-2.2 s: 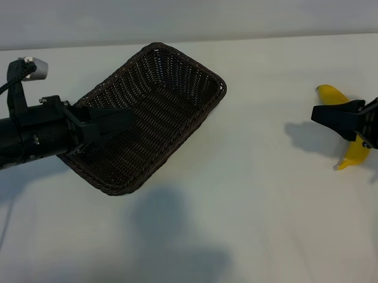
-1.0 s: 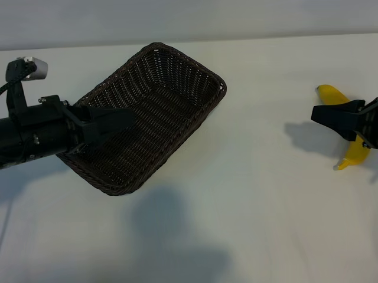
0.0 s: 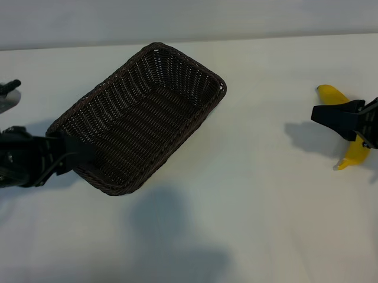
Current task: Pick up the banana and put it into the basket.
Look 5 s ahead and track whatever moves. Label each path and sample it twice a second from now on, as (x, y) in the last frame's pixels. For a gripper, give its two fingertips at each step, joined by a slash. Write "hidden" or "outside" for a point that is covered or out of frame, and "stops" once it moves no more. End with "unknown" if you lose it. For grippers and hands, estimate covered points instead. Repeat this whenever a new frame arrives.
dark brown wicker basket: (139, 119) (139, 119) (139, 119) (139, 119) (139, 119) (139, 120) (147, 115) (162, 106) (174, 100) (184, 103) (194, 105)
robot's left gripper: (69, 158)/(92, 150) (52, 163)/(76, 152) (59, 168)/(82, 154) (63, 171)/(86, 156) (79, 168)/(102, 154) (81, 175)/(103, 161) (85, 163)/(91, 159) (87, 148)/(93, 144) (100, 88)/(107, 87) (122, 97)/(128, 96) (133, 108)/(139, 107)

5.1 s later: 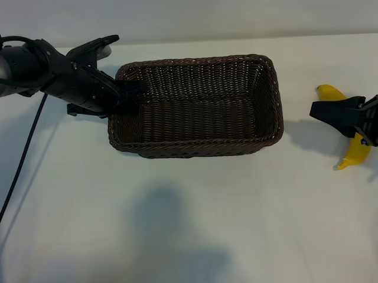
robot's left gripper: (133, 109)/(139, 108) (133, 110)/(142, 107) (127, 110)/(147, 103) (126, 111)/(148, 104) (117, 99)/(140, 93) (98, 77)/(123, 75) (88, 72)/(114, 71) (20, 98)/(53, 100) outside/(22, 158) outside outside

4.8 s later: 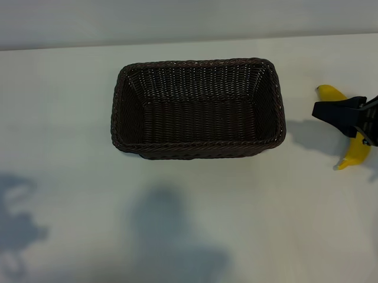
robot's right gripper: (318, 110)/(332, 113) (318, 111)/(332, 113) (317, 115)/(331, 116) (317, 115)/(331, 116) (317, 115)/(331, 116) (317, 115)/(331, 116) (317, 115)/(331, 116) (317, 115)/(331, 116) (317, 115)/(331, 116) (327, 79)/(342, 80) (353, 71)/(373, 68)

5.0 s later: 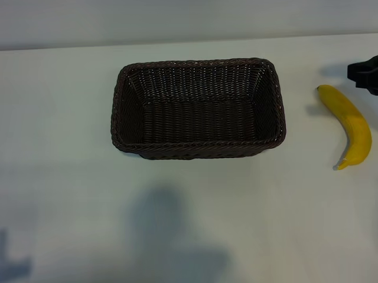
yellow banana: (352, 124) (352, 124) (353, 123) (354, 123) (353, 122) (352, 121) (341, 103) (328, 80) (303, 69) (259, 75) (222, 83)
robot's right gripper: (353, 71)/(373, 68) (350, 89)/(374, 85) (352, 113)/(377, 108) (348, 126)/(372, 122) (343, 126)/(362, 122) (343, 125)/(360, 121) (356, 89)/(375, 84) (350, 77)/(370, 72) (278, 60)/(296, 50) (231, 64)/(248, 50) (216, 86)/(227, 66)

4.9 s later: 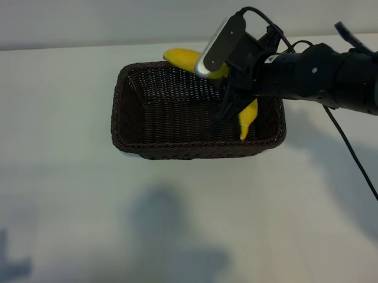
dark brown wicker basket: (198, 108) (198, 108) (188, 102) (188, 102) (188, 102) (188, 102) (187, 101) (185, 101) stops
yellow banana: (223, 80) (222, 100) (207, 97) (206, 97) (205, 93) (205, 94) (203, 97) (201, 96) (197, 98) (191, 103) (186, 107)
robot's right gripper: (215, 84)/(227, 65) (219, 104)/(226, 84) (206, 102)/(211, 82) (204, 102)/(209, 82) (203, 94)/(208, 73) (204, 103)/(207, 82) (201, 104)/(204, 83) (201, 101)/(204, 79) (200, 99)/(205, 76) (199, 96)/(205, 69) (197, 73)/(205, 45)

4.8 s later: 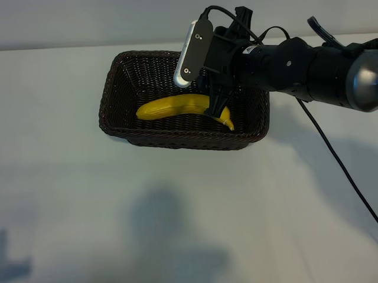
robot's right gripper: (197, 75)/(205, 47) (210, 61)/(223, 35) (257, 42)/(275, 21) (308, 34)/(331, 19) (335, 31)/(358, 24) (352, 59)/(375, 54) outside outside outside outside outside

